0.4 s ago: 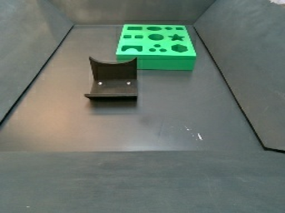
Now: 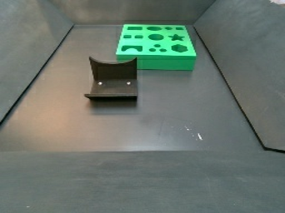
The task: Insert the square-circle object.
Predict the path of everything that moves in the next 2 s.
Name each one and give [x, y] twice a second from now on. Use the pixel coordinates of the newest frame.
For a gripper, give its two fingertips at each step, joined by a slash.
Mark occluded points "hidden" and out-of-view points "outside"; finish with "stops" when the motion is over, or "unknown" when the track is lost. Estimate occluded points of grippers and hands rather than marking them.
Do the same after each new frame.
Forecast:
red square-circle peg: hidden [172, 2] [174, 9] [177, 14] [177, 16]
robot gripper: outside outside [164, 6]/[186, 7] [166, 11]/[187, 12] [166, 16]/[187, 16]

